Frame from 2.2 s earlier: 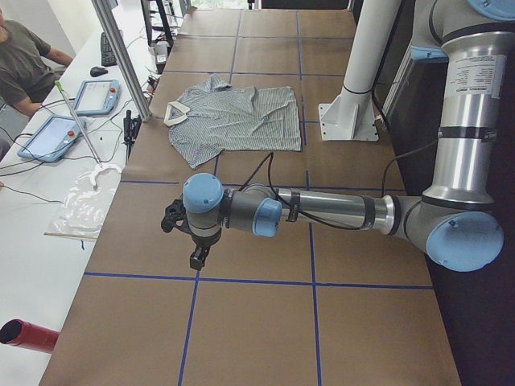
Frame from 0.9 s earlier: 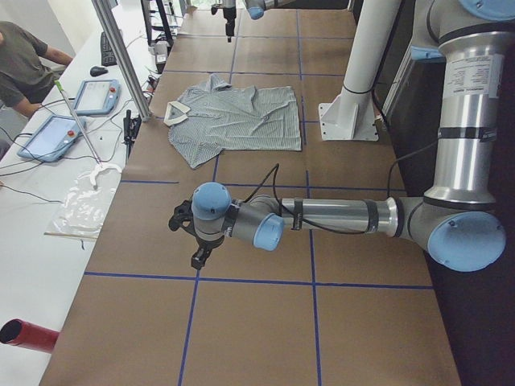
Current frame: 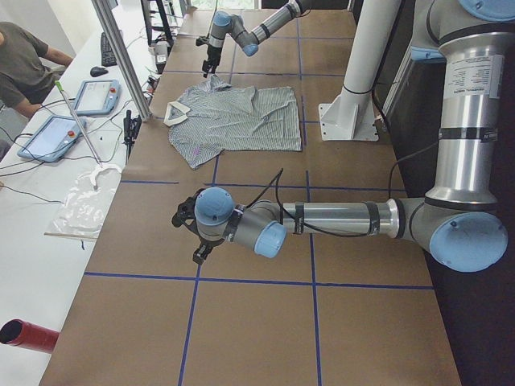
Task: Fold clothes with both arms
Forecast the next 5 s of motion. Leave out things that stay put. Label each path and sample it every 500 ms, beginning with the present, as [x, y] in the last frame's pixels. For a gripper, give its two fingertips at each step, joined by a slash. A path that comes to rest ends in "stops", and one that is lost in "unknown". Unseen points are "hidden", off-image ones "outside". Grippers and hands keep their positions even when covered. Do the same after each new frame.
robot's left gripper: [204, 256]/[220, 233] [207, 251]/[223, 227] [208, 250]/[223, 226] [208, 249]/[223, 225] [207, 248]/[222, 223] [208, 243]/[223, 219] [208, 240]/[223, 216] [200, 220]/[215, 197] [199, 175]/[205, 155] [194, 167]/[196, 153] [195, 171]/[197, 161]
robot's right gripper: [206, 79]/[213, 75] [206, 78]/[213, 74] [208, 78]/[214, 74] [210, 78]/[214, 76] [213, 78]/[213, 78] [212, 85]/[212, 85] [202, 94]/[202, 94] [200, 98]/[205, 95] [207, 87]/[215, 82] [225, 70]/[232, 67] [228, 68]/[234, 65]

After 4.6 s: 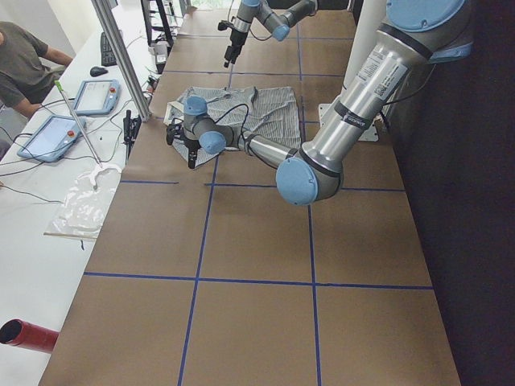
robot's left gripper: [193, 168]/[195, 155] [196, 171]/[197, 161] [195, 170]/[196, 161] [194, 170]/[196, 163] [194, 170]/[195, 165] [189, 152]/[189, 151] [194, 133]/[194, 133] [196, 129]/[196, 128] [194, 130]/[196, 124] [209, 126]/[213, 112] [230, 127]/[232, 111]
robot's right gripper: [227, 69]/[233, 66] [228, 68]/[234, 65] [228, 68]/[234, 65] [228, 69]/[234, 65] [228, 69]/[234, 65] [228, 69]/[234, 65] [228, 69]/[234, 65] [228, 69]/[234, 66] [229, 70]/[235, 67] [235, 77]/[242, 74] [268, 96]/[276, 90]

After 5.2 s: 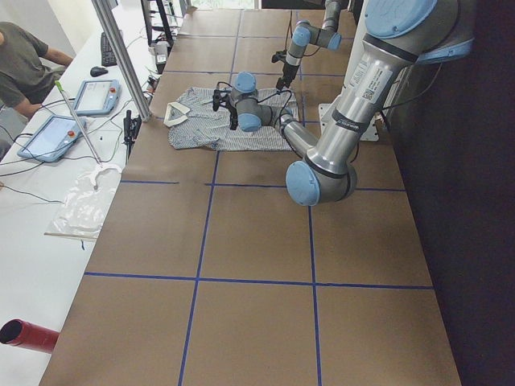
robot's left gripper: [231, 128]/[233, 112] [233, 128]/[234, 112] [233, 128]/[234, 112] [233, 128]/[234, 111] [234, 126]/[234, 110] [264, 131]/[263, 115] [288, 152]/[286, 138] [297, 154]/[295, 141] [299, 152]/[298, 145] [302, 143]/[302, 142] [315, 128]/[315, 128]
robot's right gripper: [277, 96]/[286, 90] [287, 94]/[294, 88] [287, 92]/[293, 87] [291, 89]/[291, 89] [290, 88]/[290, 88] [291, 87]/[291, 87] [291, 86]/[291, 86] [291, 86]/[291, 86] [291, 86]/[291, 86] [293, 85]/[293, 85] [302, 75]/[302, 75]

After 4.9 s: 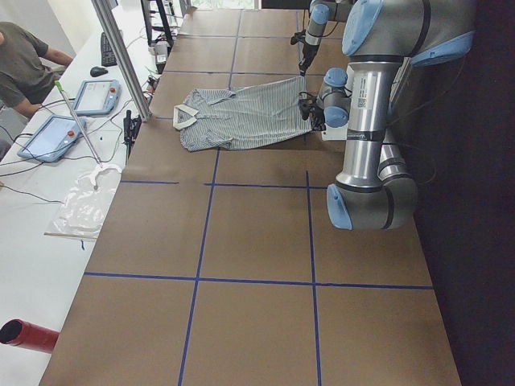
striped polo shirt: [244, 116] [238, 117] [230, 117] [221, 118] [217, 118] stops
robot's left gripper: [314, 130]/[314, 130] [296, 120]/[296, 120] [248, 126]/[248, 126] [218, 128]/[218, 128] [201, 134]/[201, 134] [192, 142]/[192, 142] [191, 142]/[191, 142] [191, 140]/[191, 136] [191, 133]/[191, 129] [191, 129]/[191, 125] [191, 127]/[191, 123]
robot's right gripper: [302, 77]/[302, 77] [285, 71]/[285, 71] [246, 76]/[246, 76] [220, 74]/[220, 74] [207, 78]/[207, 78] [201, 81]/[201, 81] [201, 83]/[201, 83] [200, 88]/[206, 84] [205, 93]/[211, 88] [209, 93]/[212, 90] [211, 92]/[211, 92]

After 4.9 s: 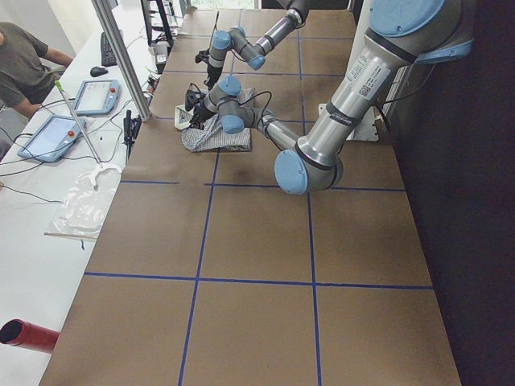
robot's right gripper: [211, 92]/[211, 92] [209, 92]/[210, 92] [206, 95]/[213, 89] [207, 95]/[212, 90] [210, 92]/[210, 92] [204, 86]/[204, 86] [199, 80]/[199, 80] [197, 82]/[198, 81] [197, 82]/[204, 78] [225, 85]/[233, 82] [240, 91]/[248, 88]

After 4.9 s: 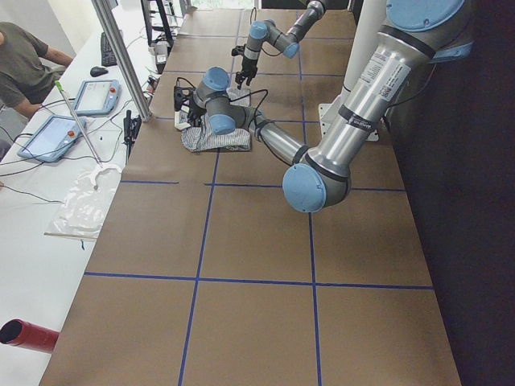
striped polo shirt: [216, 120] [216, 120] [216, 120] [221, 118] [234, 115] [256, 110] [279, 105] [284, 104] stops
robot's left gripper: [190, 123]/[190, 119] [190, 122]/[190, 118] [190, 122]/[190, 117] [190, 123]/[190, 118] [191, 123]/[191, 118] [204, 121]/[204, 116] [235, 121]/[234, 114] [265, 132]/[263, 124] [278, 138]/[276, 129] [280, 140]/[279, 131] [280, 140]/[279, 134]
robot's right gripper: [239, 90]/[247, 87] [242, 93]/[250, 90] [243, 93]/[249, 91] [246, 91]/[246, 90] [280, 78]/[280, 78] [320, 73]/[321, 71] [312, 71]/[319, 63] [268, 62]/[278, 56] [255, 61]/[265, 56] stops

